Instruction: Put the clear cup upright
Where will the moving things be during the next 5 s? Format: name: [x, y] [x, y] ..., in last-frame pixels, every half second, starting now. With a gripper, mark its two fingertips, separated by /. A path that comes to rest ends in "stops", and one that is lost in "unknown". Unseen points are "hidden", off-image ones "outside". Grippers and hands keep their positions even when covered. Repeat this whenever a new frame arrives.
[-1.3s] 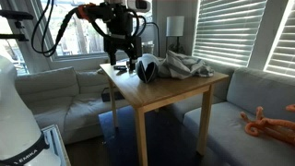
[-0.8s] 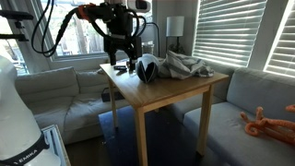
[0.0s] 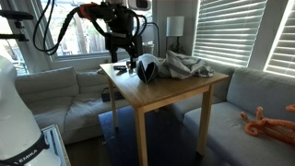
clear plastic cup: [148, 68] [148, 68] [148, 68] [150, 67] [151, 66] [151, 61] [150, 56] [146, 53] [149, 53] [146, 54] [147, 57]
dark oblong object: [147, 70] [147, 70] [148, 70] [150, 68] [152, 67] [151, 59] [150, 52] [147, 48] [149, 45] [147, 48] [148, 51]
gripper: [133, 68]/[116, 63] [141, 59]/[126, 51] [144, 61]/[133, 50] [147, 62]/[140, 51] [146, 60]/[144, 56] [144, 53]/[144, 52] [141, 49]/[140, 48] [136, 46]/[135, 46] [140, 45]/[139, 45] [137, 47]/[135, 47] [139, 48]/[138, 49]

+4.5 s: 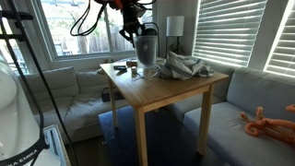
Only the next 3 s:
clear plastic cup: [146, 53] [147, 56] [148, 59] stops
dark oblong object: [147, 47] [148, 51] [149, 54] stops
gripper: [137, 47]/[135, 47] [139, 48]/[138, 48] [141, 53]/[140, 53] [142, 54]/[138, 55] [142, 48]/[137, 50] [139, 35]/[132, 38] [140, 12]/[124, 17]

